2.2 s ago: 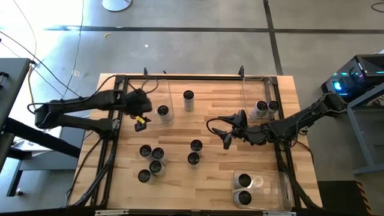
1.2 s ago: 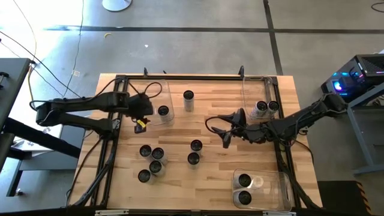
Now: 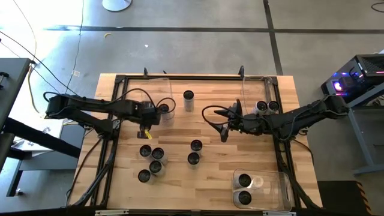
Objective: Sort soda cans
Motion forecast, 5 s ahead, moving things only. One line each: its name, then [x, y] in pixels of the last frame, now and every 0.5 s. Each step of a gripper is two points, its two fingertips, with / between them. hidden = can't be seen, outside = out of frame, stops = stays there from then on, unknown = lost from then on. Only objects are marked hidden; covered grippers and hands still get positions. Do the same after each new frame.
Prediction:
clear plastic bin: [157, 100] [160, 97] [162, 94] stops
silver can with black top: [165, 112] [166, 107] [168, 103] stops
robot's left gripper: [151, 119]/[151, 123] [151, 115]/[151, 116] [154, 111]/[154, 111] [153, 108]/[153, 108] [152, 104]/[152, 110] [159, 94]/[161, 101] [183, 89]/[185, 100] [190, 87]/[194, 101] [187, 90]/[191, 102] [188, 92]/[191, 102] [190, 92]/[193, 103]

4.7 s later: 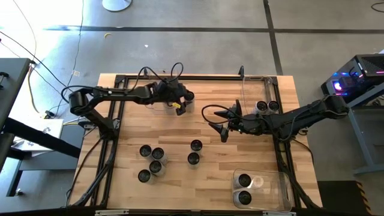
silver can with black top: [190, 101] [190, 110] [190, 119] [190, 127] [190, 127] [189, 127] [189, 126] [190, 126] [191, 125] stops
robot's left gripper: [189, 92]/[192, 102] [191, 93]/[194, 102] [194, 110]/[193, 120] [194, 120]/[191, 131] [193, 119]/[191, 131] [192, 119]/[190, 130] [194, 118]/[192, 129] [193, 116]/[190, 129] [190, 114]/[189, 127] stops
robot's right gripper: [209, 123]/[214, 114] [209, 124]/[214, 114] [209, 124]/[214, 114] [201, 126]/[206, 117] [199, 123]/[204, 115] [199, 121]/[205, 112] [198, 121]/[204, 113] [199, 120]/[205, 112] [199, 115]/[205, 108] [198, 123]/[202, 116] [196, 115]/[198, 110]

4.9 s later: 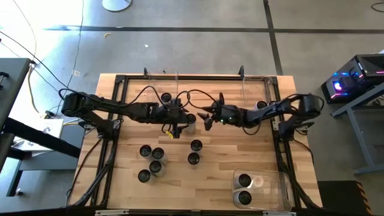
silver can with black top: [191, 123] [190, 121] [190, 121] [190, 121] [188, 123] [188, 123] [189, 123] [181, 113] [173, 103] [154, 84] [155, 93]
robot's left gripper: [188, 111]/[188, 125] [183, 107]/[184, 120] [181, 108]/[182, 122] [184, 112]/[187, 124] [179, 110]/[183, 123] [180, 115]/[181, 128] [190, 116]/[190, 129] [192, 117]/[194, 126] [174, 91]/[179, 101] [153, 73]/[159, 81] [153, 87]/[159, 93]
robot's right gripper: [197, 114]/[201, 109] [195, 122]/[198, 117] [199, 119]/[202, 115] [196, 115]/[199, 111] [194, 124]/[197, 120] [203, 132]/[206, 127] [205, 129]/[208, 124] stops

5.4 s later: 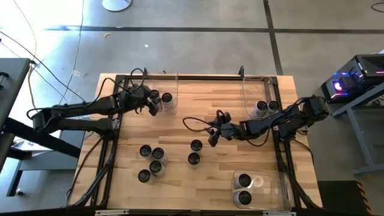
clear plastic bin: [162, 92] [161, 94] [161, 94] [161, 94] [162, 94] [162, 93] [163, 92] [164, 92] [166, 94] [169, 93] [171, 92]
silver can with black top: [168, 101] [169, 103] [169, 103] [169, 103] [169, 102] [170, 101] [171, 100] [172, 100] [175, 103] stops
silver can with black top: [156, 98] [156, 101] [157, 103] [157, 104] [158, 103] [159, 103] [161, 103] [161, 103] [164, 105] [164, 102] [165, 100]
robot's left gripper: [154, 92]/[161, 99] [155, 95]/[161, 102] [155, 92]/[161, 100] [147, 103]/[152, 112] [150, 107]/[153, 113] [154, 106]/[155, 112] [156, 110]/[156, 111] [158, 111]/[158, 112] [160, 114]/[160, 115] [160, 109]/[160, 109] [160, 106]/[160, 109]

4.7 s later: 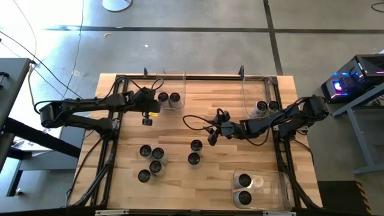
robot's left gripper: [160, 107]/[159, 108] [160, 106]/[160, 109] [160, 104]/[161, 110] [160, 104]/[162, 110] [159, 102]/[163, 110] [157, 99]/[161, 107] [162, 108]/[164, 117] [167, 120]/[167, 132] [165, 130]/[163, 143] [162, 120]/[162, 133] [140, 127]/[140, 138]
robot's right gripper: [203, 127]/[207, 122] [203, 127]/[206, 122] [203, 127]/[206, 122] [203, 122]/[206, 116] [204, 123]/[207, 117] [204, 123]/[207, 117] [203, 128]/[205, 121] [198, 133]/[198, 122] [196, 128]/[198, 115] [190, 131]/[189, 117] [192, 136]/[189, 122]

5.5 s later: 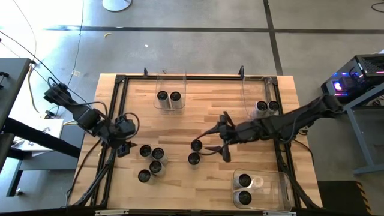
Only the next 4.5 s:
silver can with black top: [147, 152] [147, 152] [148, 152] [148, 151] [150, 145] [152, 140] [166, 130] [194, 124] [204, 120] [211, 122]
robot's left gripper: [136, 134]/[137, 144] [136, 145]/[136, 155] [142, 149]/[141, 161] [147, 144]/[147, 156] [150, 146]/[149, 158] [149, 137]/[150, 147] [161, 119]/[162, 129] [200, 115]/[198, 125] [205, 115]/[202, 125] [207, 113]/[204, 125]
robot's right gripper: [204, 147]/[204, 134] [204, 149]/[204, 135] [204, 151]/[204, 137] [204, 151]/[205, 137] [204, 151]/[205, 137] [204, 151]/[205, 136] [206, 151]/[206, 137] [223, 152]/[224, 140] [223, 151]/[227, 140] [220, 149]/[225, 138]

